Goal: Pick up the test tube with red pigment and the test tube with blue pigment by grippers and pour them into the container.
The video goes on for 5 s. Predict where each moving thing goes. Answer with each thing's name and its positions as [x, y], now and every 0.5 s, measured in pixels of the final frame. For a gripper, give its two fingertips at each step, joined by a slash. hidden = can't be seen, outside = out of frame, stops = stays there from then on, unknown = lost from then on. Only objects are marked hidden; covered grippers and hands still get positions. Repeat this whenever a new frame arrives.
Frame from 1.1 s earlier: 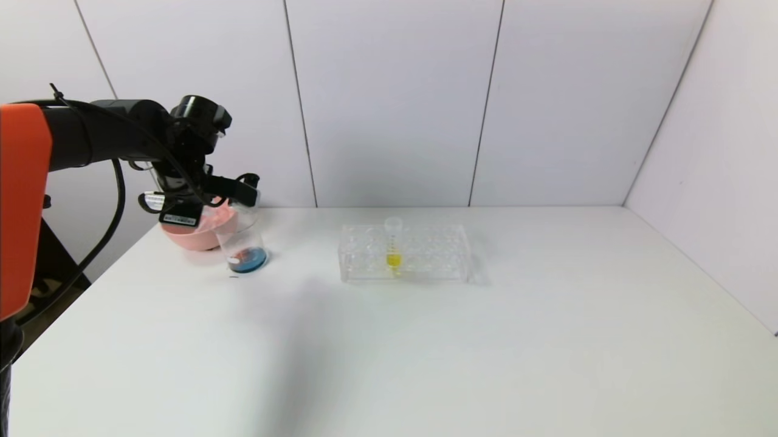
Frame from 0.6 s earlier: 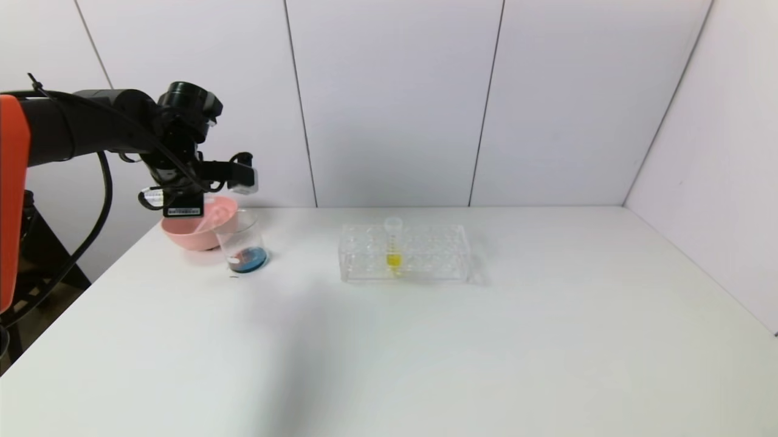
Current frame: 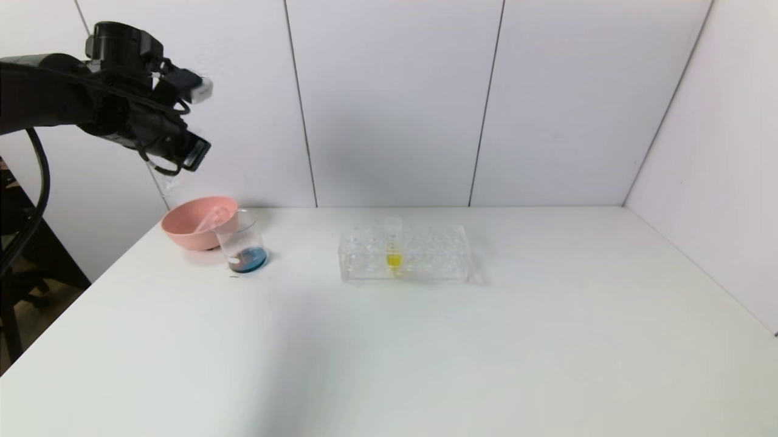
clear empty test tube: [184, 159] [174, 133] [176, 131] [183, 161] [192, 191] [198, 216] [188, 226] stops
robot's left gripper: [186, 148]/[199, 154] [173, 115]/[187, 115] [173, 111]/[187, 111] [179, 149]/[192, 148] [187, 176]/[199, 176] [182, 181]/[207, 180] [162, 165]/[215, 163] [128, 79]/[198, 90] [34, 56]/[133, 75] outside outside

